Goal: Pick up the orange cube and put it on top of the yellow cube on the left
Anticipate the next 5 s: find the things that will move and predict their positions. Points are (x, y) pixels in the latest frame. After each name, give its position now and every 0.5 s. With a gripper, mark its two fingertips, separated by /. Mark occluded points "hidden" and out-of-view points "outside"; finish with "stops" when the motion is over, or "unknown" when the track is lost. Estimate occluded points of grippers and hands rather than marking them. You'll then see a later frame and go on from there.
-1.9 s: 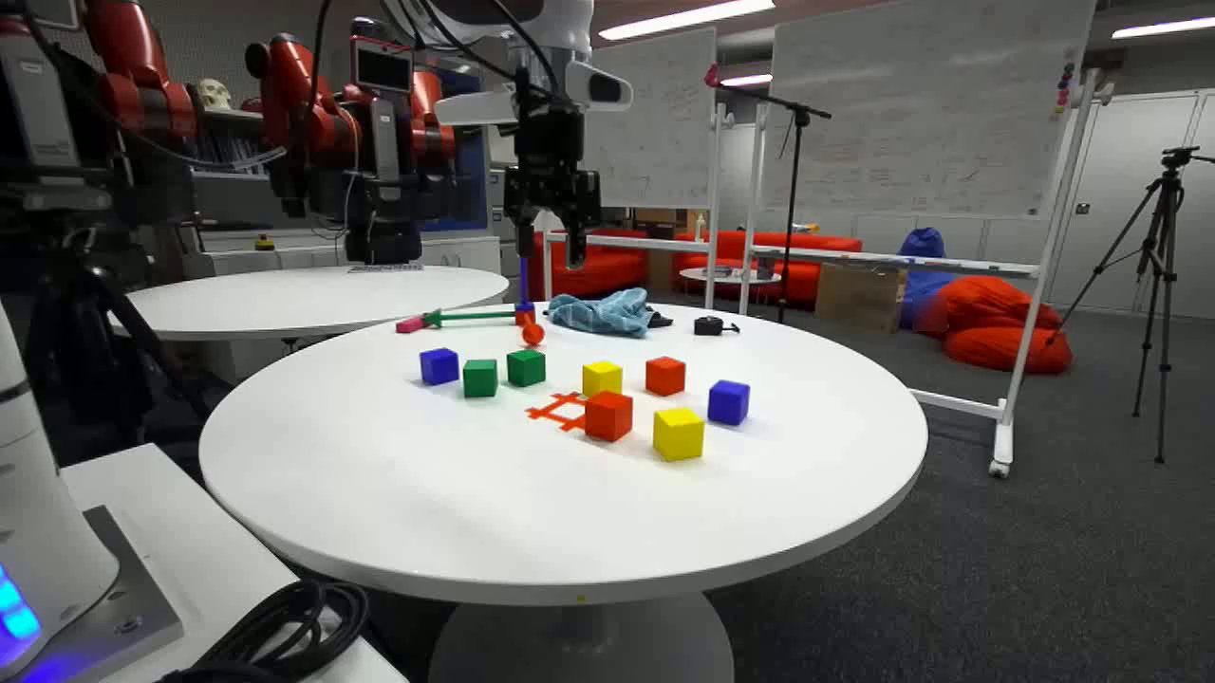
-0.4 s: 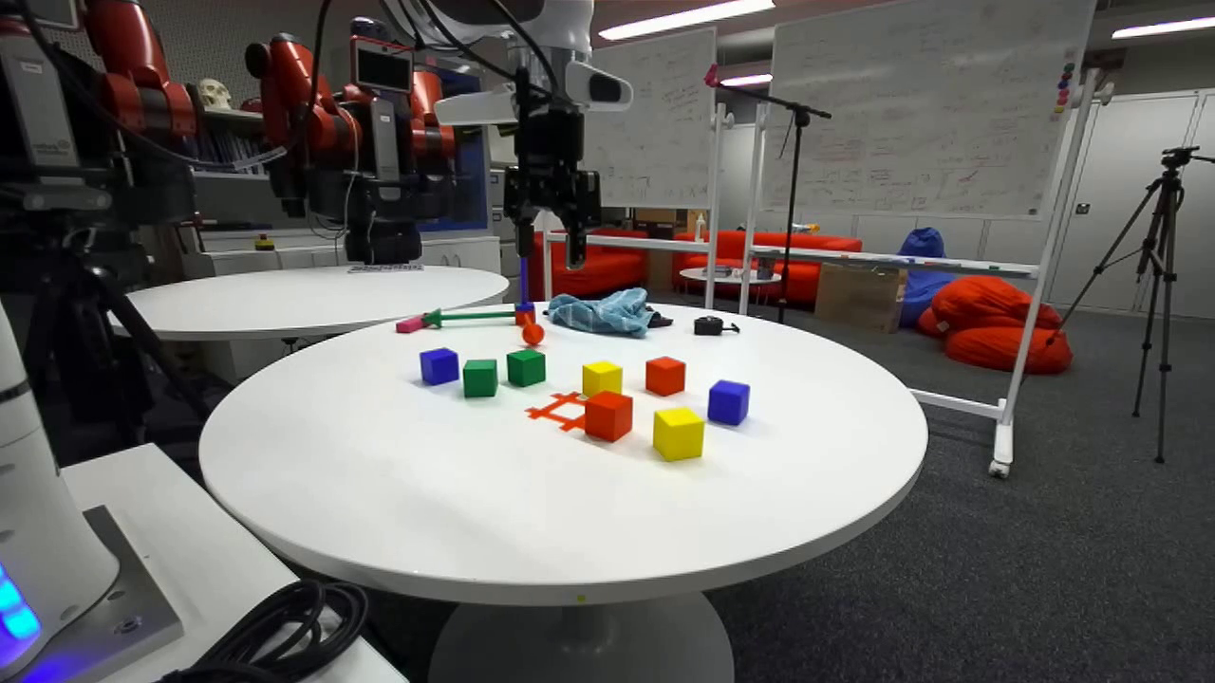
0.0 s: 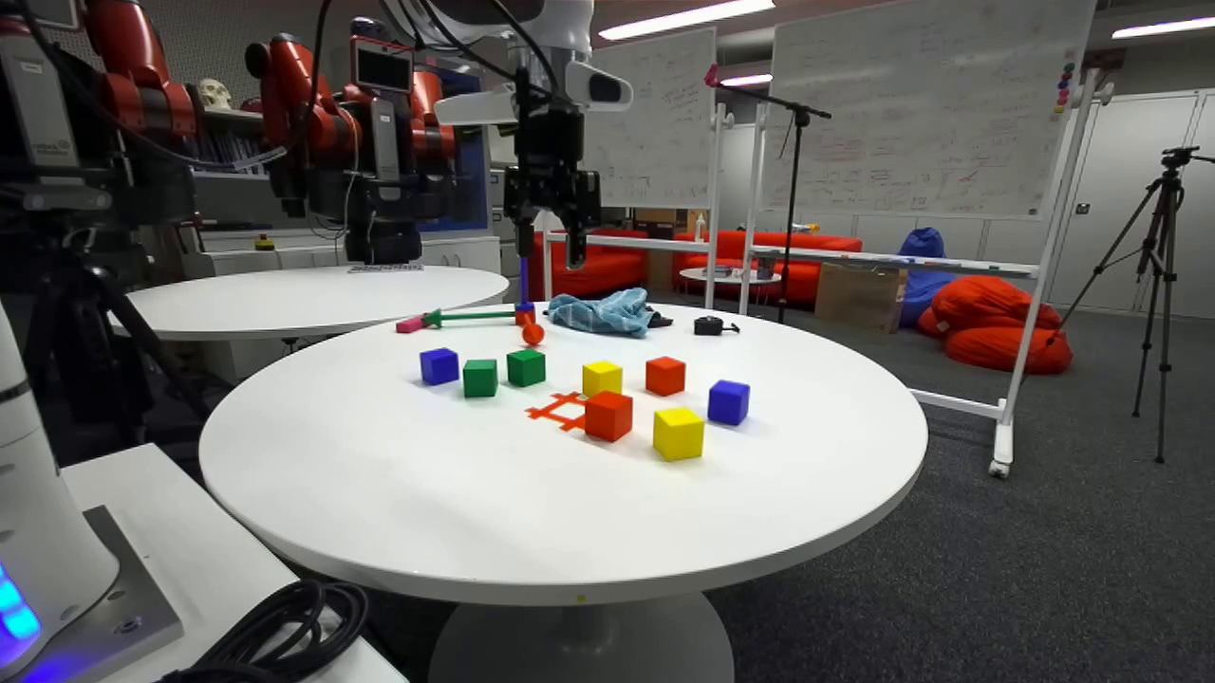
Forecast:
gripper: (576, 270)/(530, 259) (604, 267)/(557, 258) (634, 275)/(584, 268) (626, 303)/(578, 291) (619, 343)/(573, 324) (612, 370)/(566, 348) (625, 392)/(577, 372) (637, 398)/(586, 379) (636, 397)/(586, 379) (634, 407)/(585, 387) (629, 415)/(579, 393)

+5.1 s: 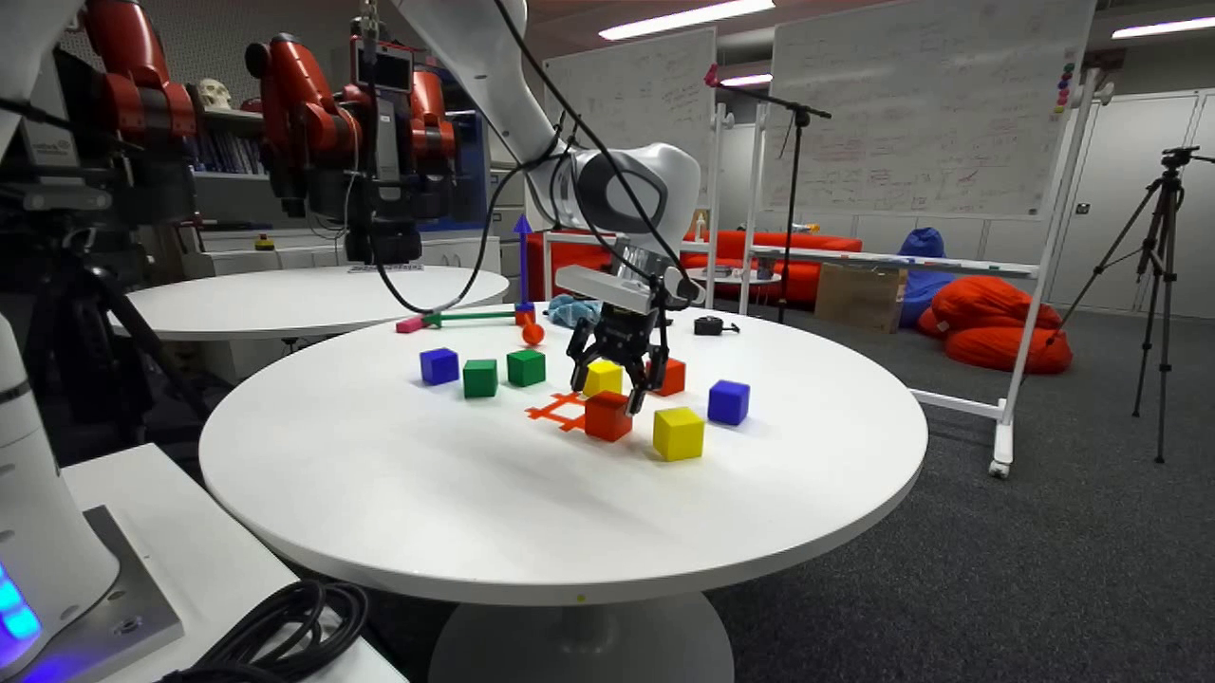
orange cube: (607, 415) (607, 415) (605, 414) (606, 412) (607, 394) (606, 354) (581, 315) (572, 290) (555, 304) (539, 322) (541, 343)
gripper: (628, 416)/(579, 394) (627, 415)/(578, 393) (619, 414)/(586, 400) (620, 412)/(591, 400) (625, 396)/(596, 385) (620, 353)/(590, 343) (597, 313)/(567, 304) (587, 284)/(558, 278) (570, 281)/(542, 276) (554, 318)/(528, 309) (551, 346)/(526, 335)

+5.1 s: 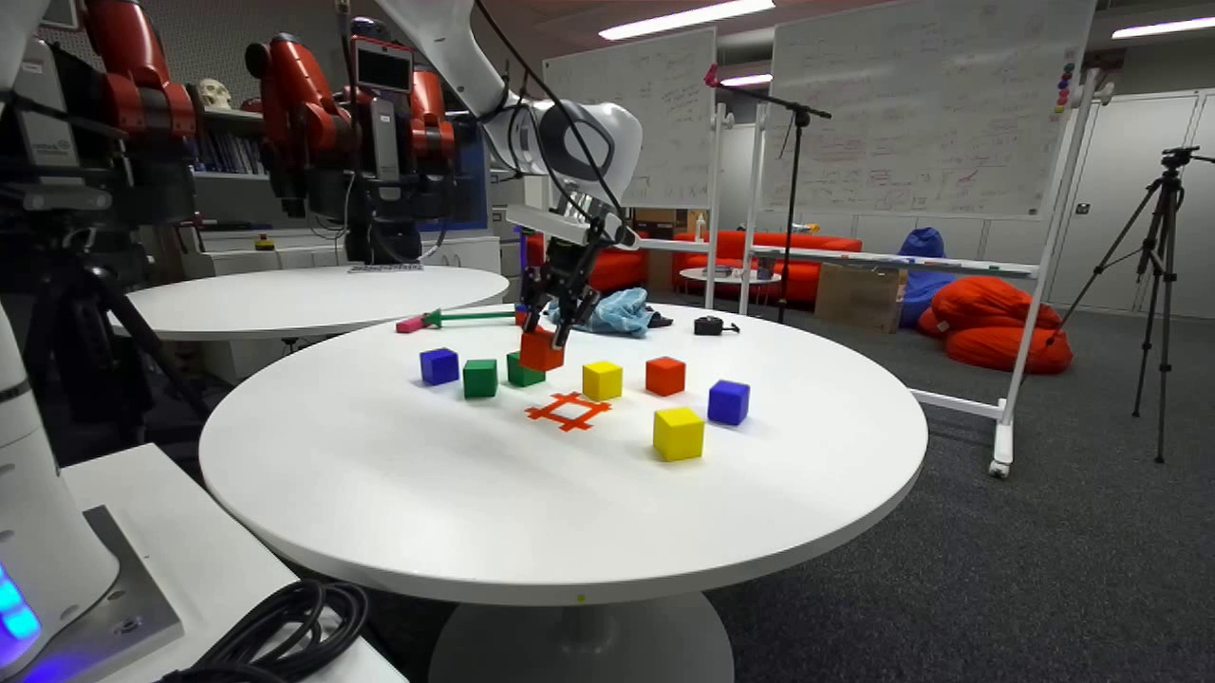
orange cube: (541, 349) (557, 351) (572, 347) (587, 339) (589, 333) (595, 339) (600, 346) stops
gripper: (555, 349)/(530, 337) (570, 349)/(546, 339) (584, 346)/(561, 336) (598, 337)/(575, 328) (599, 329)/(577, 320) (607, 335)/(584, 326) (612, 342)/(589, 333) (617, 350)/(590, 338) (624, 351)/(585, 334) (638, 330)/(598, 313) (623, 287)/(582, 272)

